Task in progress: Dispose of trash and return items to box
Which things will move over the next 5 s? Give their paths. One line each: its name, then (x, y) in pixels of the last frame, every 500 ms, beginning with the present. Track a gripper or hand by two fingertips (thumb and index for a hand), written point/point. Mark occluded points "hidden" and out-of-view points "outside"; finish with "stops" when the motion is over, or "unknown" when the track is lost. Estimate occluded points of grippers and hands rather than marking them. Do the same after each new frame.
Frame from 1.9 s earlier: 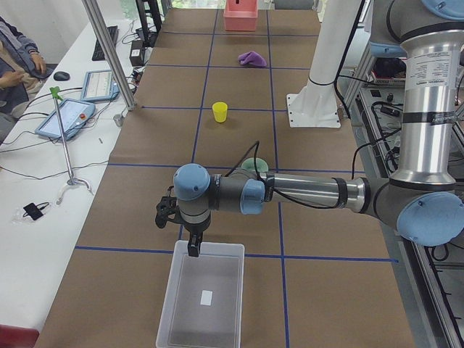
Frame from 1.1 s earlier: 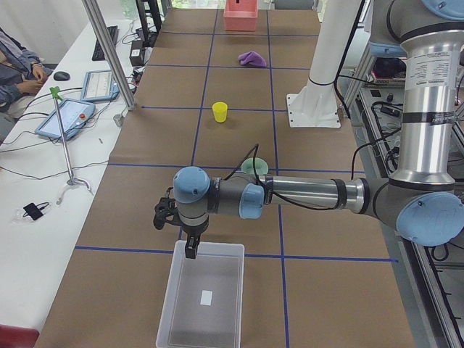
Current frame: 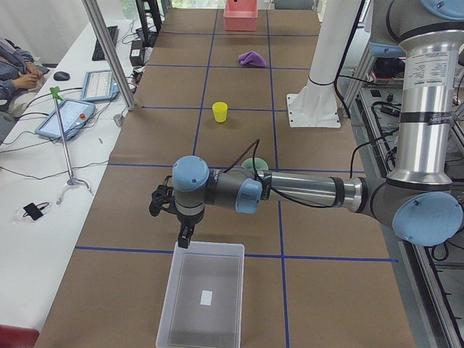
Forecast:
pale green bowl: (254, 170) (254, 170) (254, 170) (254, 170) (254, 169) (249, 165) (237, 160) (218, 195) (198, 232) (188, 251) hidden
hand on the left: (34, 75)/(38, 78) (33, 71)/(38, 75) (33, 68)/(38, 71) (33, 68)/(39, 71) (34, 67)/(39, 71) (34, 67)/(39, 70) (35, 65)/(41, 68) (29, 58)/(41, 60) (24, 50)/(40, 52) (23, 47)/(39, 49) (27, 49)/(38, 50)
hand on the right: (33, 72)/(40, 77) (32, 68)/(39, 73) (30, 65)/(38, 69) (31, 65)/(39, 69) (32, 64)/(40, 69) (32, 64)/(40, 68) (31, 62)/(38, 66) (27, 56)/(36, 58) (22, 50)/(34, 49) (21, 47)/(34, 47) (25, 49)/(36, 50)
robot's left gripper: (186, 243)/(194, 218) (207, 203)/(210, 182) (242, 184)/(242, 167) (248, 184)/(248, 168) (247, 185)/(247, 174) (250, 173)/(250, 173) (238, 170)/(238, 170) (211, 208)/(211, 208) (180, 245)/(180, 245) (184, 280)/(184, 279) (197, 291)/(197, 290)
robot's right gripper: (235, 3)/outside (235, 3)/outside (236, 6)/outside (235, 8)/(235, 3) (235, 8)/(235, 3) (235, 9)/(235, 3) (234, 17)/(234, 12) (235, 32)/(236, 27) (244, 42)/(246, 36) (249, 49)/(251, 42) (251, 51)/(252, 44)

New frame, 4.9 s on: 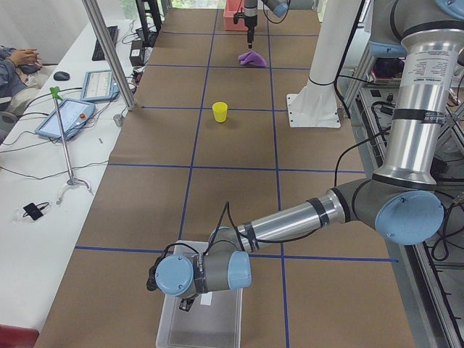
purple cloth: (252, 59) (252, 59) (253, 59) (253, 58) (251, 42) (248, 21) (246, 5) (246, 7) stops
robot's left gripper: (196, 290)/(196, 290) (197, 292)/(198, 291) (196, 293)/(197, 288) (186, 294)/(194, 269) (178, 246)/(183, 221) (191, 191)/(192, 171) (200, 157)/(198, 140) (205, 139)/(203, 124) (218, 126)/(215, 112) (223, 121)/(221, 108) (224, 123)/(222, 112)
robot's right gripper: (250, 50)/(252, 43) (252, 55)/(253, 48) (252, 62)/(254, 54) (254, 59)/(254, 57) (252, 33)/(252, 33) (249, 3)/(249, 3) outside outside outside outside outside

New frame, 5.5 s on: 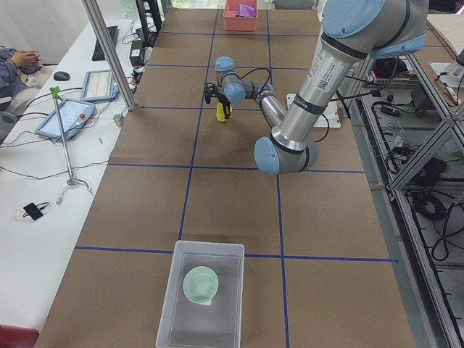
yellow cup: (222, 112) (216, 109) (210, 133) (205, 184) (203, 227) (202, 265) (201, 302) (199, 309) (197, 315) stops
hand on the left: (29, 51)/(38, 52) (28, 50)/(37, 51) (22, 48)/(39, 49) (28, 46)/(45, 51) (30, 44)/(45, 49) (30, 43)/(41, 46) (30, 42)/(38, 42) (29, 40)/(37, 41) (27, 39)/(36, 39) (19, 33)/(27, 33) (6, 24)/(11, 23)
hand on the right: (26, 51)/(36, 51) (25, 50)/(35, 50) (28, 51)/(44, 53) (27, 47)/(41, 49) (25, 45)/(37, 46) (24, 43)/(35, 43) (23, 41)/(33, 40) (22, 40)/(31, 39) (21, 39)/(30, 38) (15, 34)/(22, 32) (3, 25)/(7, 22)
robot's left gripper: (226, 120)/(226, 116) (219, 114)/(219, 114) (210, 134)/(210, 133) (202, 193)/(202, 192) (192, 255)/(192, 254) (193, 293)/(194, 292) (196, 315)/(197, 314) (193, 326)/(193, 325) (191, 330)/(192, 328) stops
robot's right gripper: outside (234, 4)/outside (232, 8)/(231, 2) (231, 13)/(230, 7) (232, 16)/(230, 10) stops

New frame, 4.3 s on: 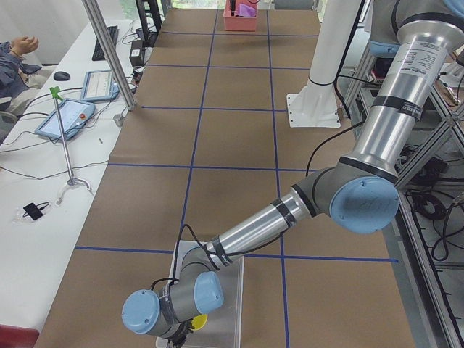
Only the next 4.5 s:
hand on the left: (26, 38)/(36, 38) (12, 28)/(19, 28) (3, 22)/(8, 21) (3, 22)/(7, 21) (2, 22)/(5, 21) (1, 22)/(2, 20) (0, 21)/(2, 20) (0, 21)/(2, 19) (0, 27)/(3, 25) (1, 36)/(4, 33)
hand on the right: (20, 38)/(29, 37) (9, 29)/(14, 27) (1, 23)/(5, 20) (1, 22)/(4, 20) outside outside outside outside outside outside
robot's left gripper: (191, 330)/(191, 329) (192, 331)/(193, 330) (192, 333)/(194, 328) (184, 338)/(192, 316) (161, 307)/(171, 282) (182, 237)/(190, 213) (204, 210)/(209, 186) (210, 223)/(214, 199) (216, 234)/(219, 210) (216, 227)/(220, 203)

